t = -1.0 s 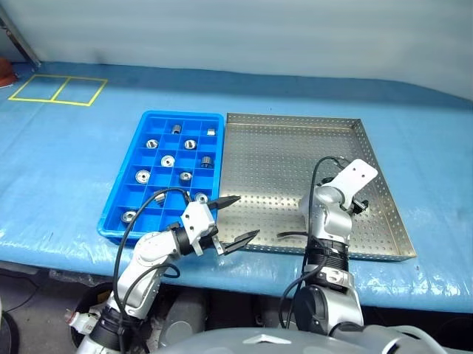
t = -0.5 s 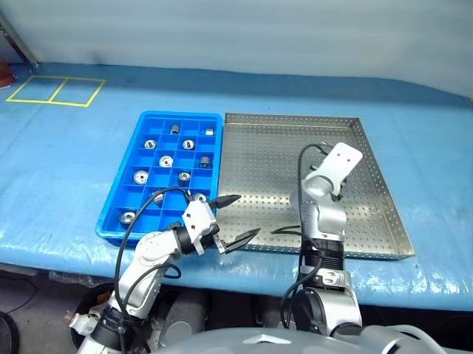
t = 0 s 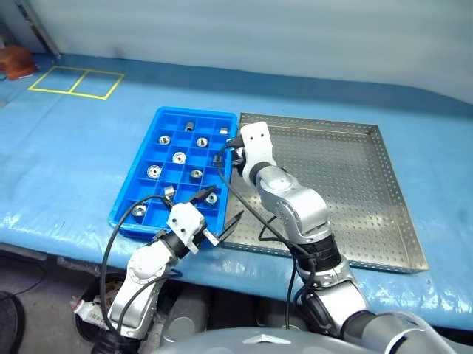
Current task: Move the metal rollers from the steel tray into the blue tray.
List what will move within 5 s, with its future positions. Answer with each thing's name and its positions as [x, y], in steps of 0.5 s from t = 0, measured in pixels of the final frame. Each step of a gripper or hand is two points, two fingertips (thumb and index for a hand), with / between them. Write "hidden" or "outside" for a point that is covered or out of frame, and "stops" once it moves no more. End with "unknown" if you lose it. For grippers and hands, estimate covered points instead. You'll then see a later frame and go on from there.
silver metal roller: hidden hidden hidden [230, 209] [219, 211] hidden hidden hidden hidden hidden hidden
silver metal roller: [196, 176] hidden hidden hidden [234, 174] [219, 175] [204, 176] hidden [283, 169] hidden hidden
left gripper: [217, 185]/[244, 210] [191, 188]/[223, 209] [173, 191]/[207, 209] [180, 191]/[210, 213] [199, 185]/[228, 209] [215, 174]/[244, 201] [217, 166]/[247, 194] [208, 169]/[239, 193] [208, 174]/[237, 198] [215, 173]/[244, 198] [217, 176]/[245, 201]
right gripper: [234, 161]/[245, 164] [222, 182]/[232, 183] [212, 200]/[224, 199] [215, 206]/[222, 205] [233, 198]/[236, 195] [243, 192]/[246, 189] [241, 193]/[244, 191] [241, 194]/[243, 192] [240, 194]/[242, 192] [272, 188]/[293, 192] [297, 185]/[330, 192]
human hand: outside outside outside outside outside outside [225, 158]/[218, 152] [215, 160]/[208, 152] [282, 180]/[275, 163] [387, 262]/[380, 248] outside

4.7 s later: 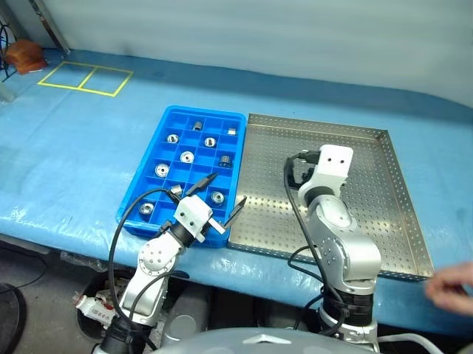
silver metal roller: hidden hidden hidden hidden hidden [200, 214] [215, 212] [229, 210] [226, 210] [211, 213] [183, 219]
left gripper: [218, 173]/[247, 197] [216, 178]/[244, 203] [215, 177]/[242, 202] [214, 174]/[241, 197] [208, 173]/[236, 194] [183, 181]/[217, 199] [180, 181]/[216, 199] [189, 177]/[225, 198] [194, 175]/[230, 195] [199, 155]/[233, 178] [208, 128]/[238, 151]
right gripper: [293, 184]/[327, 191] [299, 185]/[333, 193] [296, 186]/[317, 191] [285, 186]/[298, 189] [259, 167]/[271, 169] [227, 166]/[239, 166] [228, 172]/[239, 171] [245, 176]/[256, 175] [239, 173]/[249, 171] [238, 169]/[241, 166] [269, 183]/[272, 181]

